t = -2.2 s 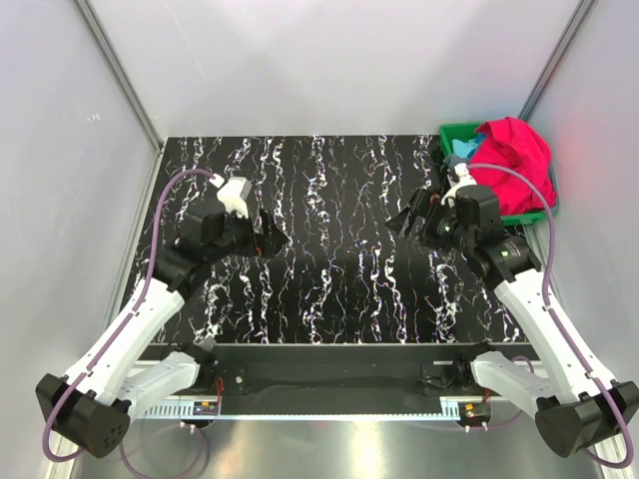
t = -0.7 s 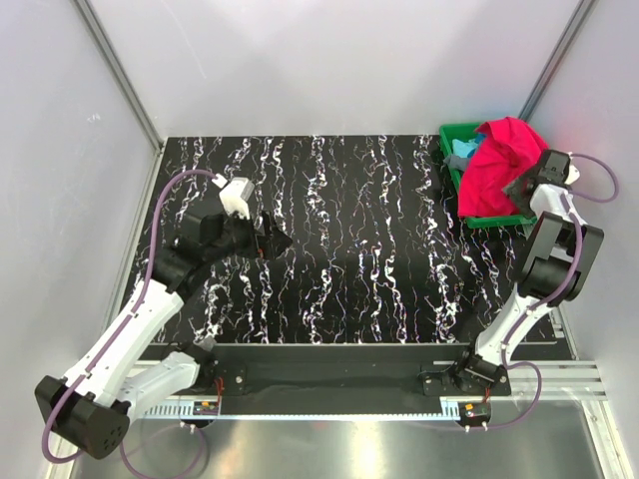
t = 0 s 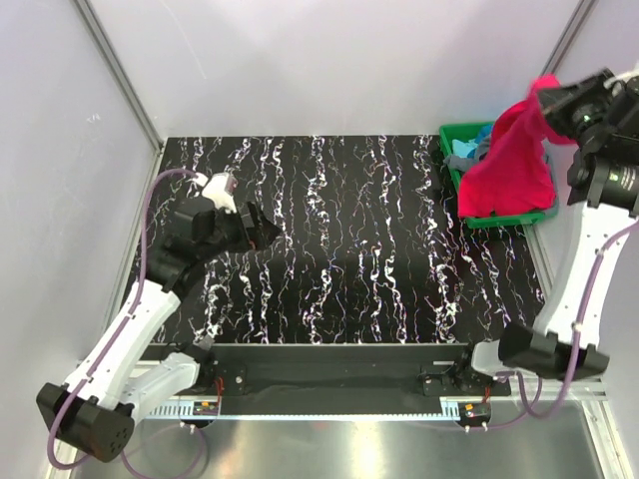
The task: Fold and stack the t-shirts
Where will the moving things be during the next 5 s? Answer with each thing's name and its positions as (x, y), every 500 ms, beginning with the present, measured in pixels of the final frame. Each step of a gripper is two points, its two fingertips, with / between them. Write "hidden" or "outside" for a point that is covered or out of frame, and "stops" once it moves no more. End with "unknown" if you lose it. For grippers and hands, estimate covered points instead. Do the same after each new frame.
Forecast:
red t-shirt: (512, 163) (403, 215) (333, 265) (326, 291) (326, 291) (332, 288) (314, 244) (297, 207) (296, 207) (291, 205) (328, 206)
left gripper: (281, 231)/(253, 203) (248, 208)/(208, 188) (249, 229)/(216, 204) (272, 258)/(254, 221) (282, 278)/(272, 243) (287, 275)/(286, 263) (281, 217)/(281, 204) (259, 180)/(250, 154) (234, 199)/(214, 165) (230, 204)/(210, 172) (230, 197)/(213, 167)
right gripper: (537, 96)/(539, 91) (453, 91)/(455, 86) (423, 162)/(426, 157) (427, 247)/(438, 232) (424, 246)/(446, 218) (421, 239)/(449, 210) (415, 248)/(442, 219) (381, 269)/(398, 240) (324, 275)/(333, 255) (319, 262)/(324, 254) (393, 195)/(395, 190)

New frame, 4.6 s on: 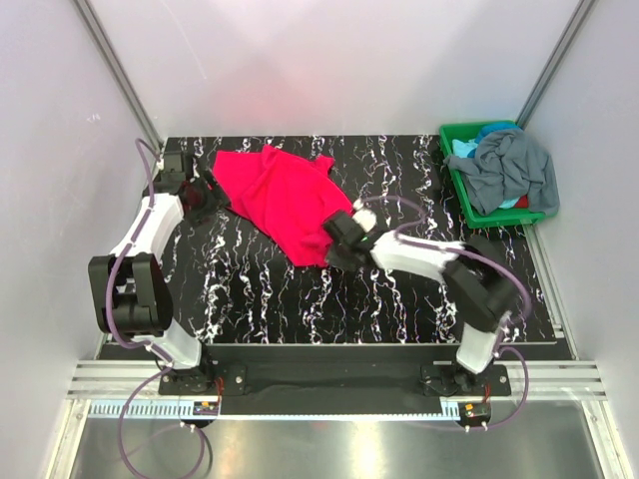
red t-shirt: (290, 204) (341, 208) (359, 244) (359, 244) (358, 239) (376, 244) (377, 243) (364, 236) (354, 232) (354, 232) (358, 240)
left gripper: (230, 204)/(210, 172) (231, 195)/(215, 166) (257, 221)/(252, 195) (263, 222)/(266, 217) (260, 195)/(261, 191) (247, 151)/(247, 147) (258, 161)/(258, 154) (288, 213)/(287, 199) (315, 259)/(311, 243) (321, 264)/(323, 259) (308, 250)/(310, 245)
right gripper: (326, 258)/(329, 252) (417, 173)/(419, 168) (404, 204)/(406, 199) (404, 207)/(406, 203) (433, 202)/(435, 197) (465, 195)/(468, 190) (464, 198)/(467, 193) (438, 208)/(441, 203) (418, 216)/(421, 211) (422, 219)/(425, 214) (427, 218)/(430, 213)

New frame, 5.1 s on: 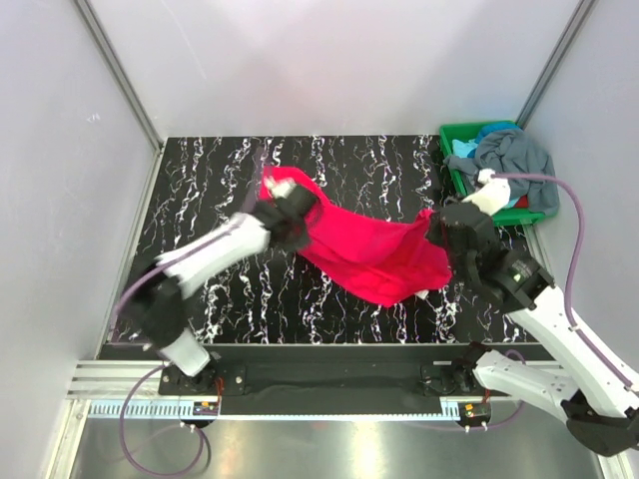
red t-shirt: (359, 242) (295, 193) (317, 221) (334, 195) (348, 172) (323, 226) (318, 235) stops
left gripper: (304, 245)/(306, 241) (99, 130)/(97, 125) (200, 134)/(201, 129) (196, 154)/(196, 149) (191, 180)/(191, 175) (209, 270)/(209, 263) (205, 276)/(203, 261) (205, 279)/(204, 266) (205, 280)/(205, 267) stops
right gripper: (428, 218)/(431, 213) (478, 187)/(481, 183) (430, 149)/(433, 144) (447, 161)/(449, 156) (461, 179)/(463, 174) (422, 274)/(428, 264) (412, 279)/(429, 259) (403, 268)/(418, 248) (401, 271)/(413, 252) (400, 272)/(414, 264) (397, 261)/(415, 272)

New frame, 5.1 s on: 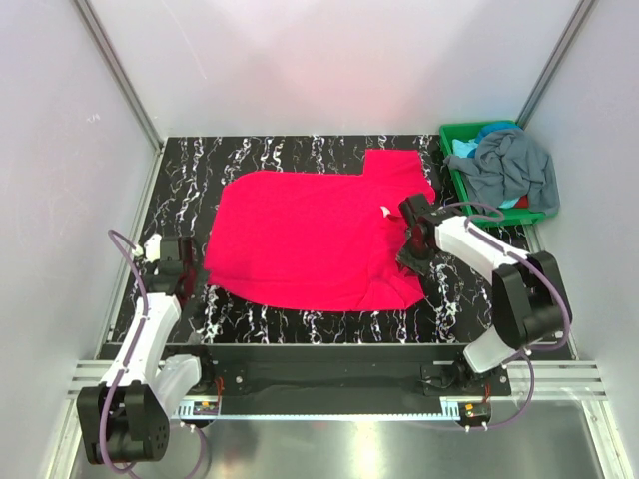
red t-shirt: (318, 236) (318, 236) (318, 236) (318, 236) (321, 221) (324, 202) (324, 200) (334, 188) (374, 147) (338, 214) (329, 232)
left gripper: (207, 284)/(208, 270) (208, 286)/(210, 272) (208, 286)/(210, 272) (208, 281)/(209, 272) (178, 239)/(178, 234) (148, 172)/(147, 167) (165, 128)/(165, 123) (176, 106)/(177, 101) (170, 159)/(169, 154) (201, 254)/(201, 249) (208, 277)/(209, 272)
right gripper: (396, 259)/(415, 273) (390, 263)/(409, 276) (388, 262)/(405, 274) (392, 260)/(401, 267) (425, 230)/(428, 230) (459, 175)/(461, 170) (452, 119)/(454, 114) (458, 88)/(461, 82) (509, 142)/(512, 137) (460, 259)/(462, 254) (437, 287)/(439, 282)

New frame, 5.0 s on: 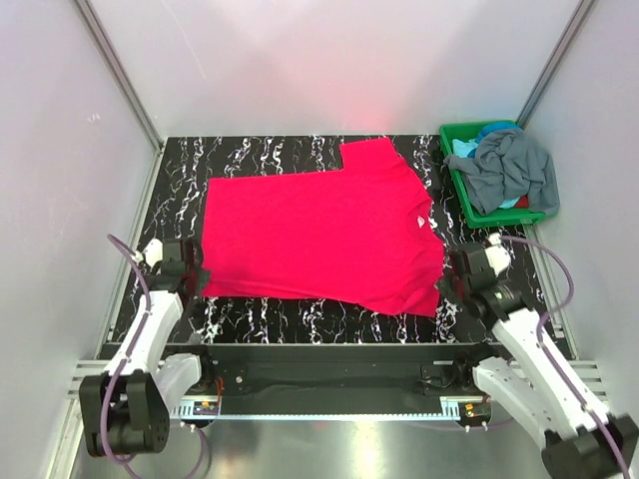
red t-shirt: (329, 232) (325, 223) (322, 216) stops
left gripper: (208, 276)/(209, 271) (208, 251)/(210, 246) (207, 232)/(209, 227) (207, 229)/(210, 224) (207, 226)/(210, 221) (203, 228)/(212, 218) (203, 235)/(216, 223) (198, 250)/(221, 230) (196, 258)/(221, 237) (194, 255)/(218, 234) (192, 224)/(213, 207)
right gripper: (436, 286)/(438, 281) (415, 233)/(418, 229) (405, 208)/(408, 205) (402, 200)/(405, 198) (399, 190)/(402, 189) (395, 188)/(404, 191) (386, 185)/(401, 190) (397, 222)/(417, 227) (402, 249)/(425, 255) (410, 256)/(432, 263) (407, 224)/(425, 222)

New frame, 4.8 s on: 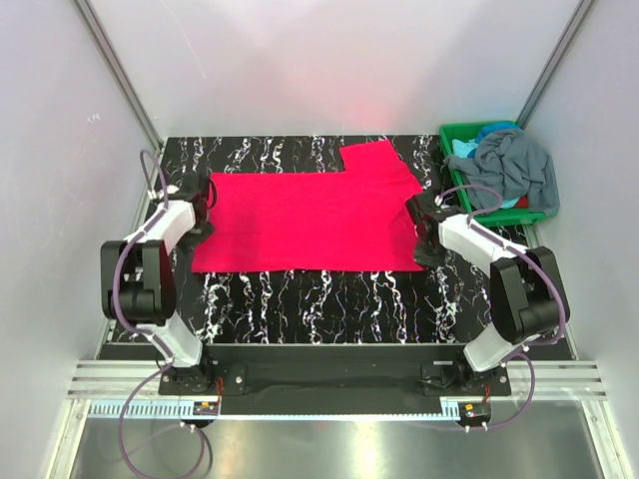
left gripper: (190, 249)/(215, 229) (195, 188)/(210, 176) (196, 185)/(210, 172) (198, 188)/(213, 177) (198, 183)/(212, 172) (201, 182)/(213, 173) (206, 179)/(212, 173) (208, 178)/(212, 174) (207, 174)/(210, 170) (205, 175)/(207, 171) (203, 184)/(205, 180)
right gripper: (415, 259)/(437, 266) (396, 170)/(406, 156) (386, 147)/(392, 128) (398, 149)/(407, 130) (389, 156)/(399, 138) (389, 154)/(397, 140) (389, 148)/(394, 140) (389, 145)/(392, 141) (395, 139)/(398, 135) (403, 141)/(406, 137) (409, 159)/(411, 155)

